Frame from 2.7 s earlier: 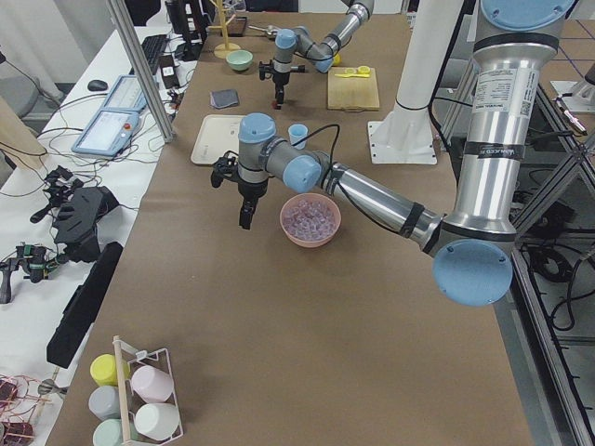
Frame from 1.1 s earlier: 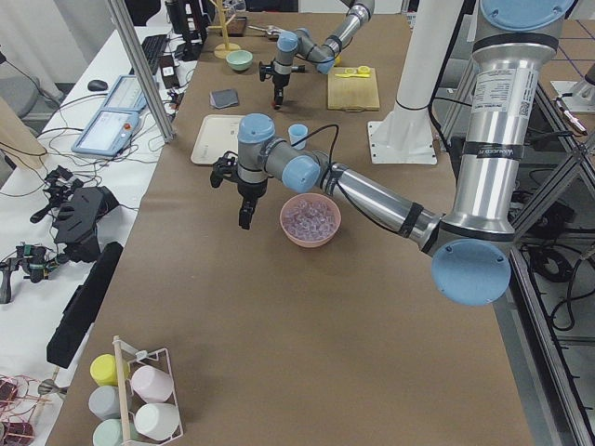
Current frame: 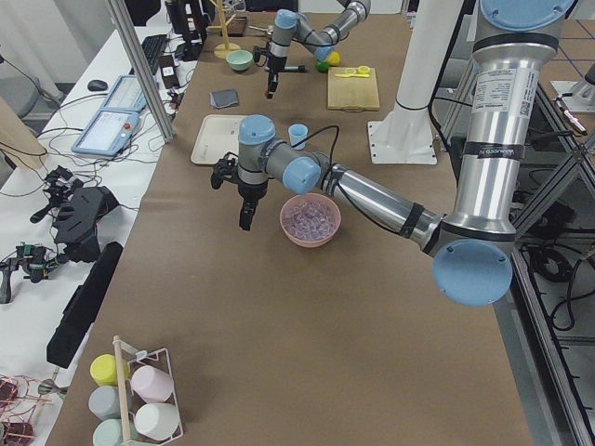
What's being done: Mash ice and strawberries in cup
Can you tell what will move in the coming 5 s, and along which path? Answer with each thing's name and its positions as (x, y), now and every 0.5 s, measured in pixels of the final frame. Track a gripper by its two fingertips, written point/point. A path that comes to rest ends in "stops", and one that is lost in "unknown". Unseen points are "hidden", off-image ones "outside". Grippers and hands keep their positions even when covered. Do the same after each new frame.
small red strawberry: (269, 97) (280, 110) (292, 123) hidden hidden hidden hidden hidden hidden hidden hidden
robot's left gripper: (246, 230)/(254, 207) (246, 233)/(255, 210) (246, 235)/(254, 212) (246, 236)/(254, 213) (243, 245)/(253, 222) (239, 291)/(252, 262) (243, 333)/(259, 301) (246, 338)/(262, 305) (245, 338)/(261, 305) (243, 335)/(259, 303) (240, 334)/(257, 302)
robot's right gripper: (268, 99)/(267, 95) (279, 112)/(279, 109) (293, 126)/(292, 122) (296, 128)/(295, 123) (291, 112)/(290, 102) (278, 70)/(278, 58) (276, 49)/(274, 38) (268, 60)/(267, 50) (266, 66)/(265, 57) (267, 70)/(266, 60) (269, 73)/(268, 64)

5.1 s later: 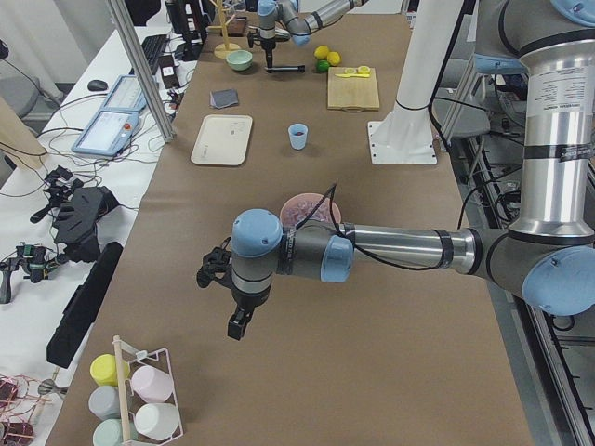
steel muddler with black tip: (285, 69) (285, 69) (285, 69) (284, 68) (280, 64) (268, 52) (274, 62) (282, 74) (286, 84) (286, 91) (286, 99)
robot's left gripper: (240, 334)/(257, 301) (238, 332)/(255, 300) (235, 331)/(253, 299) (234, 329)/(252, 297) (234, 329)/(251, 297) (231, 326)/(248, 294) (228, 323)/(247, 291) (233, 331)/(250, 299) (240, 349)/(254, 315) (239, 355)/(253, 320) (233, 358)/(248, 322)
robot's right gripper: (269, 73)/(268, 64) (271, 73)/(270, 64) (272, 74)/(272, 67) (271, 73)/(271, 71) (264, 65)/(264, 63) (251, 53)/(250, 51) (253, 49)/(252, 47) (262, 64)/(259, 63) (276, 74)/(272, 73) (276, 80)/(271, 80) (278, 87)/(273, 86)

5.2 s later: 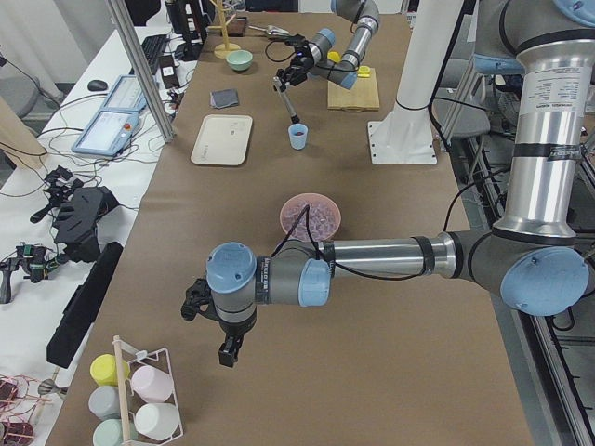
steel muddler with black tip: (286, 102) (289, 108) (291, 113) (292, 113) (292, 112) (288, 110) (284, 108) (285, 111) (284, 112) (282, 107) (278, 100)
robot's right gripper: (278, 89)/(273, 88) (279, 94)/(273, 93) (282, 102)/(277, 101) (285, 110)/(280, 109) (281, 102)/(276, 101) (276, 92)/(270, 92) (274, 97)/(269, 96) (274, 105)/(269, 104) (277, 112)/(272, 111) (276, 112)/(272, 111) (267, 89)/(262, 88)

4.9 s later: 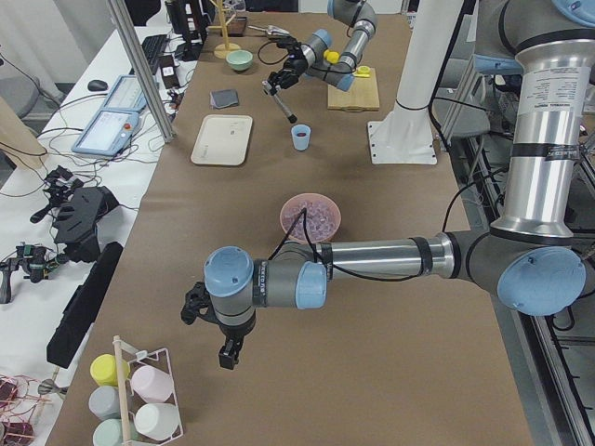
steel muddler with black tip: (280, 102) (263, 81) (259, 61) (261, 45) (280, 45) (282, 52) (283, 59) (284, 65) stops
robot's left gripper: (234, 360)/(248, 325) (229, 355)/(244, 321) (219, 348)/(236, 315) (213, 346)/(233, 313) (213, 336)/(234, 307) (212, 330)/(234, 302) stops
robot's right gripper: (268, 93)/(263, 92) (247, 69)/(243, 68) (231, 54)/(229, 52) (248, 46)/(248, 43) (266, 50)/(266, 47) (268, 60)/(268, 56) (270, 66)/(270, 63) (271, 70)/(271, 66) (270, 70)/(271, 60) (268, 43)/(269, 32) (283, 3)/outside

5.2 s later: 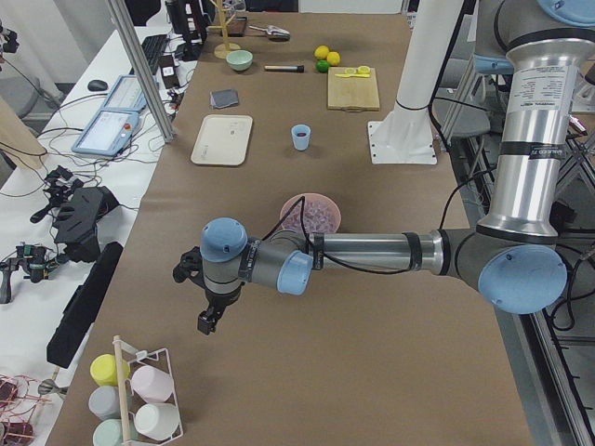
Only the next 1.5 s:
robot's left gripper: (212, 328)/(233, 300) (219, 315)/(238, 286) (228, 310)/(245, 280) (231, 313)/(247, 283)

